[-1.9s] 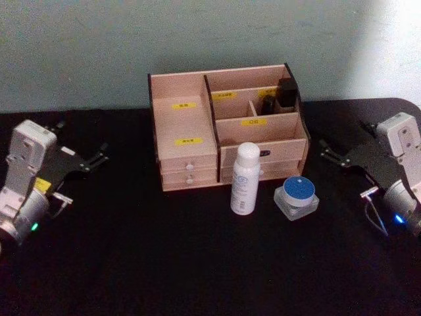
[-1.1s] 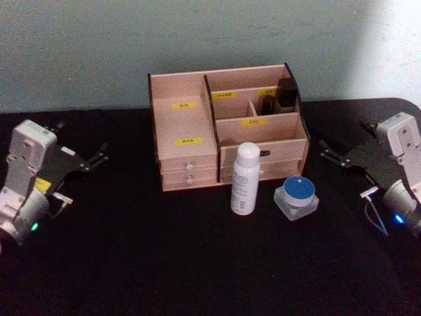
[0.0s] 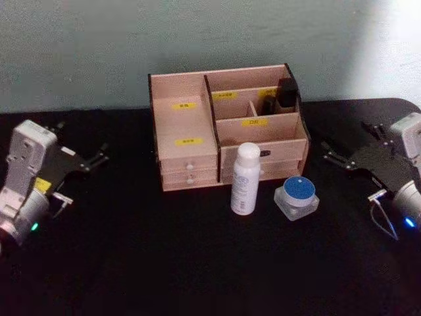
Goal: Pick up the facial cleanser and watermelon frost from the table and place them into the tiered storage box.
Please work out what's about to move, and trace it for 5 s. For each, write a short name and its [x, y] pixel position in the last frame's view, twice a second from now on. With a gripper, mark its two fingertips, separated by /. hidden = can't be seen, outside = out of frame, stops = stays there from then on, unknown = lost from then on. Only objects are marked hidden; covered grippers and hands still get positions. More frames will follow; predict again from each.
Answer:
robot's right gripper: [326, 144]/[364, 122] [314, 179]/[347, 153] [297, 193]/[327, 166] [278, 198]/[305, 168] [255, 190]/[280, 160] [241, 188]/[266, 159] [234, 185]/[258, 158] [231, 183]/[255, 157] [231, 182]/[255, 156] [234, 178]/[251, 159] [236, 176]/[250, 161]

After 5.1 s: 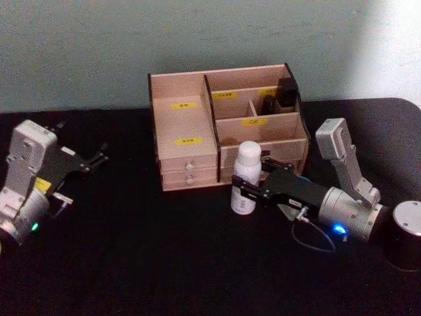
white cleanser bottle: [246, 178] [248, 134] [250, 90] [251, 72] [247, 73] [240, 78] [238, 89] [238, 95] [238, 96] stops
robot's right gripper: [236, 176]/[250, 161] [242, 138]/[258, 124] [241, 82]/[259, 69] [241, 69]/[260, 57] [237, 69]/[255, 58] [230, 75]/[247, 64] [227, 87]/[244, 76] [228, 93]/[245, 82] [228, 92]/[245, 81] [224, 95]/[250, 79] [224, 94]/[253, 75]

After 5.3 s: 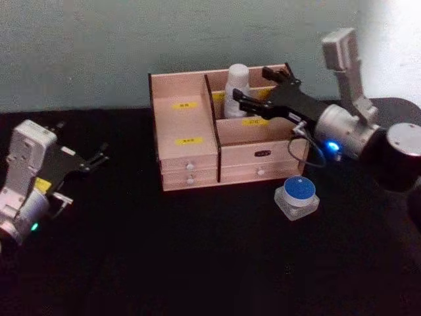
robot's right gripper: [237, 91]/[266, 70] [280, 131]/[307, 105] [297, 189]/[322, 162] [296, 200]/[321, 175] [294, 202]/[318, 177] [290, 201]/[313, 177] [289, 202]/[312, 177] [287, 202]/[310, 177] [286, 202]/[310, 177] [287, 201]/[310, 177] [289, 199]/[307, 179]

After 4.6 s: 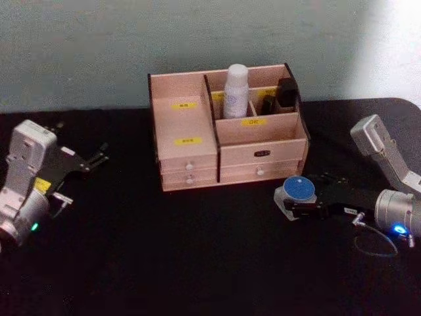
clear cream jar with blue lid: [297, 198] [296, 197] [296, 197] [284, 192] [272, 186] [260, 181] [238, 162] [216, 144] [195, 126] [187, 122] [185, 122]
robot's right gripper: [287, 201]/[310, 177] [289, 198]/[306, 180] [289, 198]/[306, 180] [289, 198]/[306, 181] [282, 202]/[297, 183] [256, 184]/[268, 160] [229, 161]/[242, 136] [205, 143]/[219, 119] [190, 129]/[205, 107] [181, 122]/[197, 102] [178, 122]/[193, 103]

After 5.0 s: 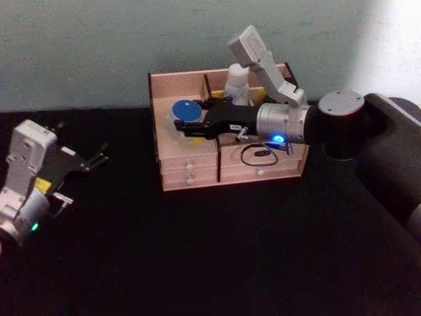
robot's right gripper: [178, 122]/[193, 103] [177, 122]/[193, 104] [177, 122]/[193, 104] [178, 123]/[193, 105] [176, 127]/[197, 102] [176, 125]/[197, 100] [186, 110]/[209, 82] [242, 130]/[266, 102] [328, 112]/[364, 93] [355, 120]/[397, 108] [355, 121]/[397, 109]

